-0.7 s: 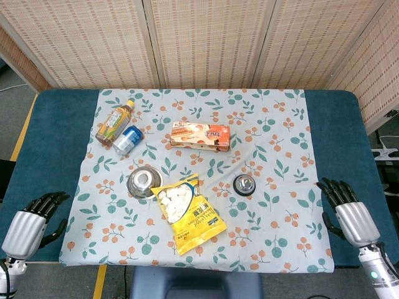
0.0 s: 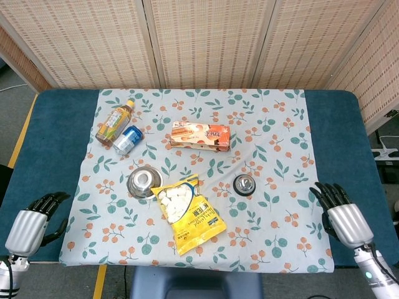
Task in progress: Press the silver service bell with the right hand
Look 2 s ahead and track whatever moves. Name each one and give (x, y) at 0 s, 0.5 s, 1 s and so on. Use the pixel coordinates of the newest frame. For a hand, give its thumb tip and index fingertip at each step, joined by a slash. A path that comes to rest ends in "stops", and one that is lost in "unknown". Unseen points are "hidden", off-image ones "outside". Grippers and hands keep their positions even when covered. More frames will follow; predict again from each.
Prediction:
right robot hand: (324, 214)/(310, 188) (287, 202)/(269, 178) (255, 194)/(237, 174) (246, 193)/(228, 174) (246, 193)/(228, 175)

